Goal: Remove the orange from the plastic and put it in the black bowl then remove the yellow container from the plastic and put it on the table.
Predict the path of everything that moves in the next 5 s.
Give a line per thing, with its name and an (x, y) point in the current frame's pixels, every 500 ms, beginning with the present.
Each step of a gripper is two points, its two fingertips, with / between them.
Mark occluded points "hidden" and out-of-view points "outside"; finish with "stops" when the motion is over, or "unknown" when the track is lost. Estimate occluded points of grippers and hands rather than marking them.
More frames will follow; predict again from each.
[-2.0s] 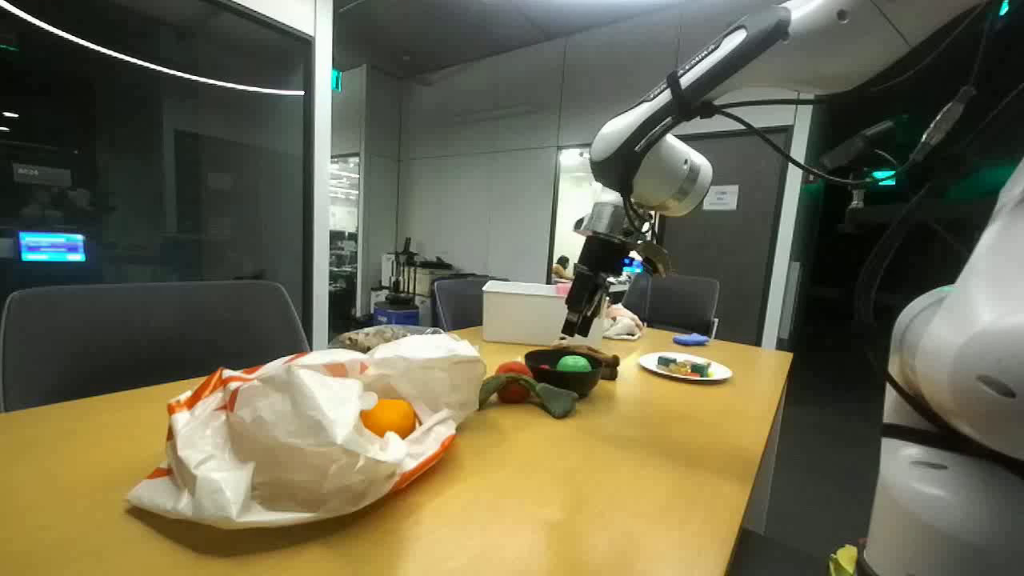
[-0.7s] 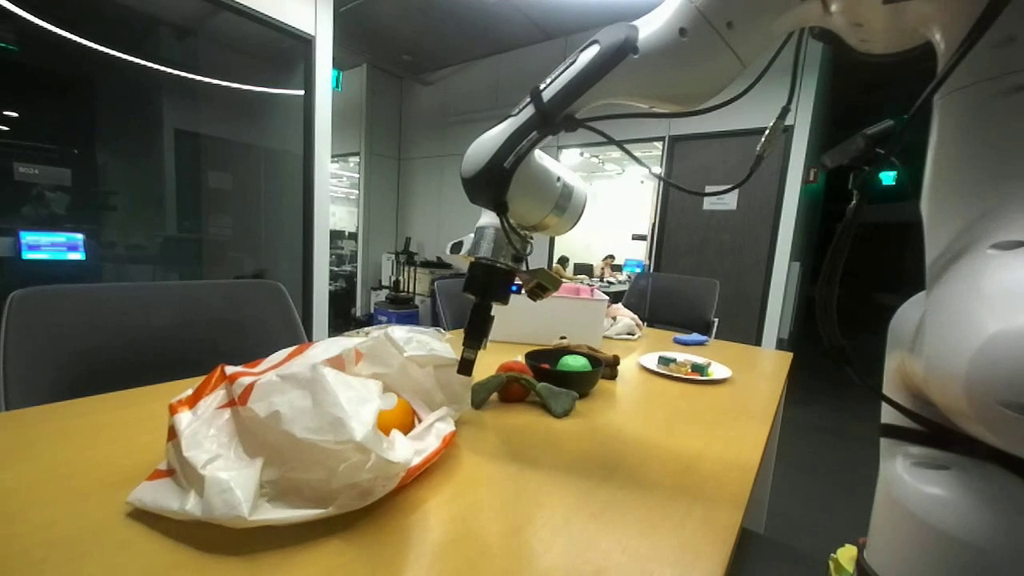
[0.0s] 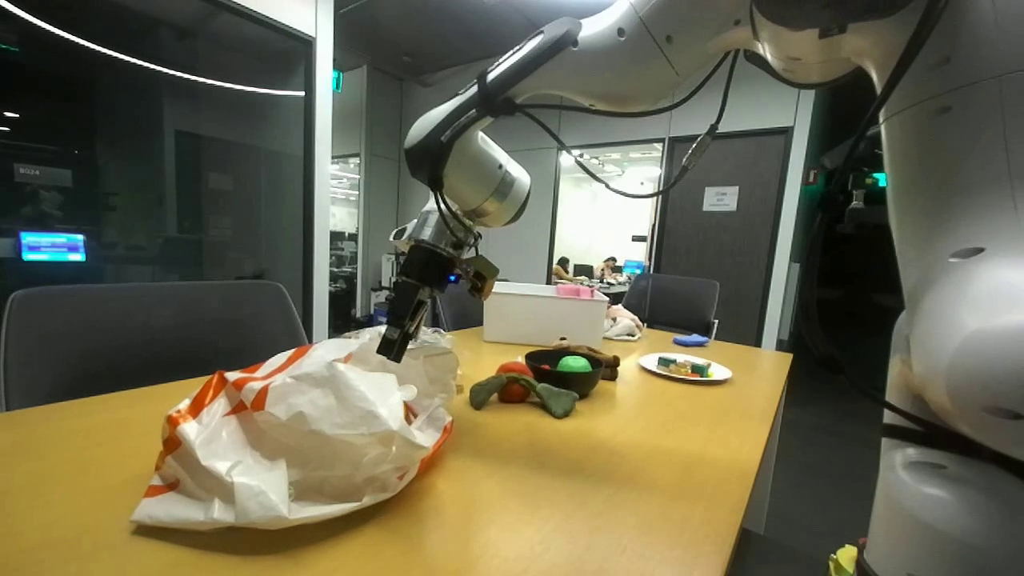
orange: hidden hidden hidden hidden hidden hidden hidden (390, 338) (474, 310) (523, 310) (565, 315)
white and orange plastic bag: (296, 432) (293, 439) (269, 448) stops
gripper: (395, 362)/(386, 358) (415, 406)/(414, 410) (384, 409)/(391, 422) (366, 393)/(384, 415) (350, 395)/(372, 420) (356, 415)/(373, 433) (349, 401)/(360, 416) (403, 349)/(408, 353) (494, 316)/(493, 320) (555, 305)/(548, 309) (591, 314)/(581, 324)

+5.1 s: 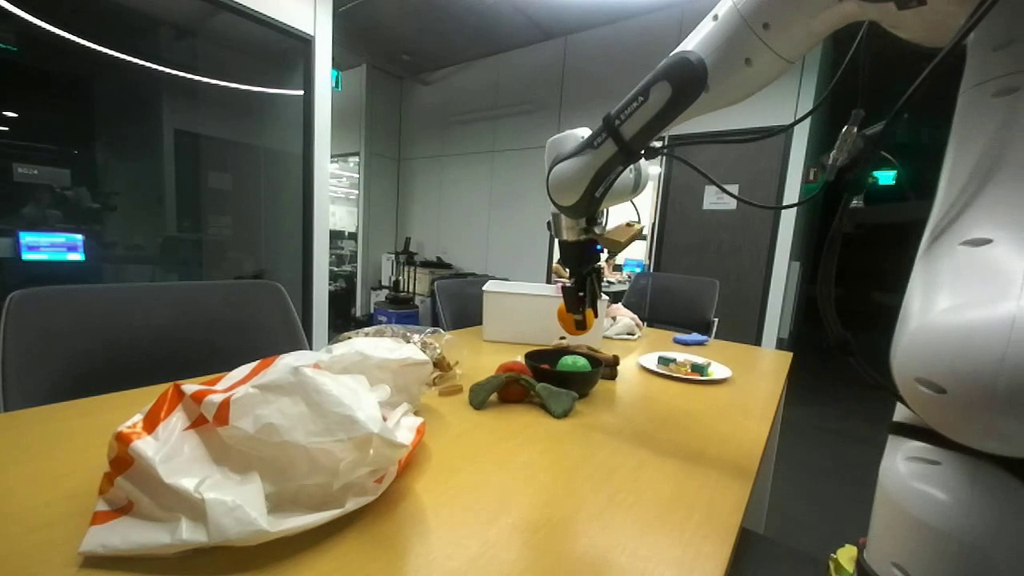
orange: (576, 317) (558, 336) (547, 352) stops
gripper: (593, 317)/(583, 329) (578, 328)/(567, 342) (548, 318)/(528, 333) (465, 343)/(447, 354) (431, 380)/(428, 385) (411, 410)/(429, 419) (369, 407)/(402, 418) (349, 406)/(388, 420) (323, 404)/(362, 423) (320, 404)/(359, 424) (301, 412)/(343, 432)

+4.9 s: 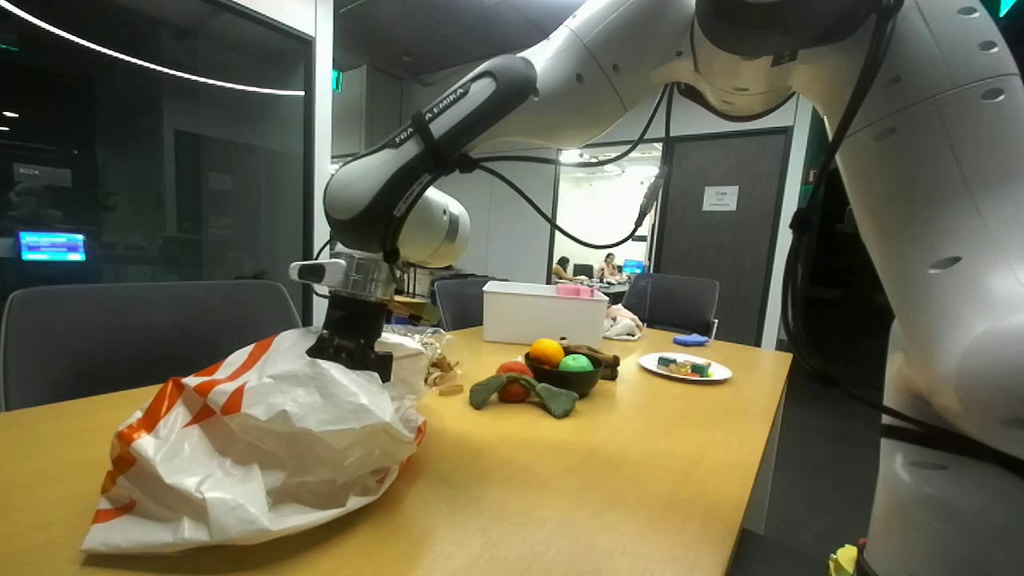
white and orange plastic bag: (261, 443) (256, 450) (258, 455) (253, 455) (262, 452) (265, 450) (269, 448) (270, 445) (272, 436) (279, 421) (293, 419)
gripper: (317, 408)/(356, 427) (265, 445)/(317, 465) (292, 478)/(342, 489) (293, 493)/(311, 496) (316, 457)/(317, 457) (317, 454)/(333, 456) (245, 481)/(278, 488) (247, 469)/(289, 483) (259, 408)/(307, 426) (283, 367)/(316, 396) (299, 383)/(316, 417)

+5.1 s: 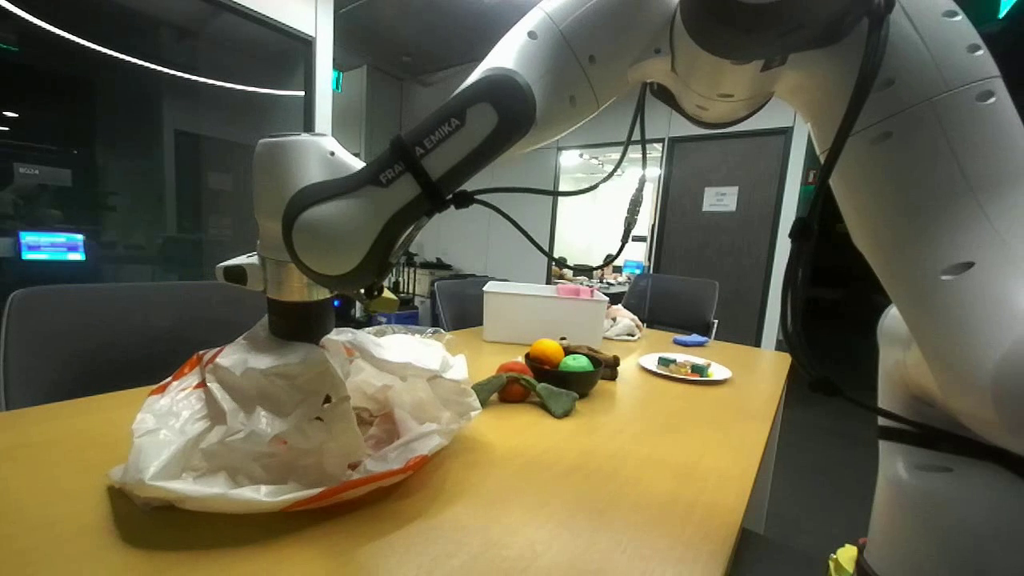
white and orange plastic bag: (294, 419) (293, 424) (291, 425) (297, 418) (299, 414) (299, 417) (299, 418) (302, 418) (308, 418) stops
gripper: (297, 385)/(314, 420) (283, 408)/(300, 445) (274, 406)/(299, 444) (289, 386)/(310, 426) (298, 377)/(314, 417) (299, 386)/(305, 426) (286, 390)/(277, 428) (305, 395)/(289, 431) (315, 405)/(294, 441) (316, 416)/(295, 453) (315, 439)/(303, 465)

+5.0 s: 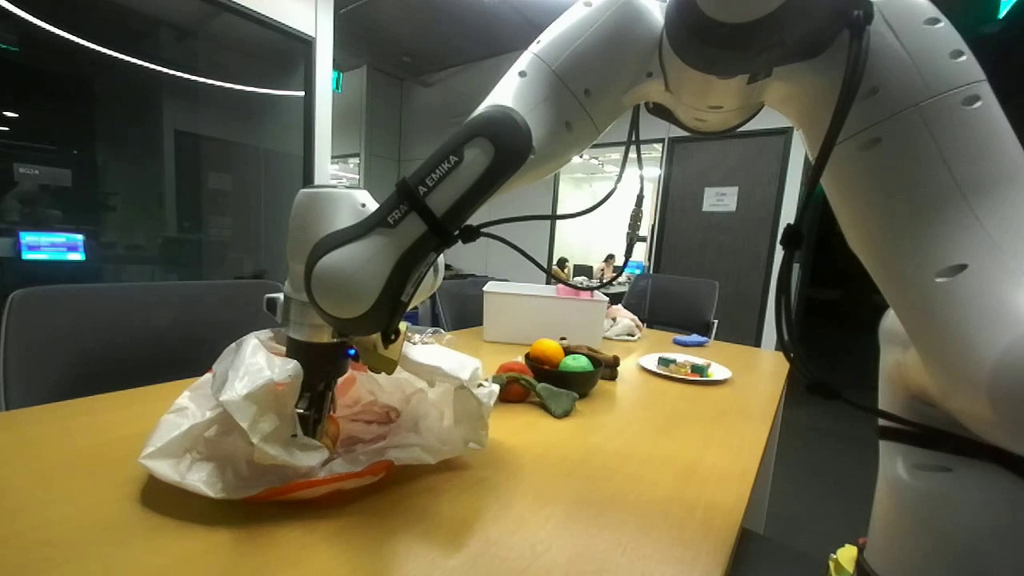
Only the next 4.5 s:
yellow container with orange lid: (322, 434) (310, 420) (315, 401) (376, 385) (429, 325) (490, 334) (550, 343) (542, 368) (511, 406) (490, 424)
white and orange plastic bag: (315, 416) (309, 421) (307, 420) (306, 422) (306, 422) (306, 422) (306, 422) (305, 423) (304, 424) (293, 426)
gripper: (315, 439)/(303, 465) (302, 420)/(296, 447) (300, 406)/(292, 431) (376, 396)/(367, 415) (427, 340)/(412, 353) (530, 299)/(515, 314) (570, 339)/(550, 355) (536, 367)/(512, 377) (515, 405)/(489, 411) (506, 422)/(462, 437)

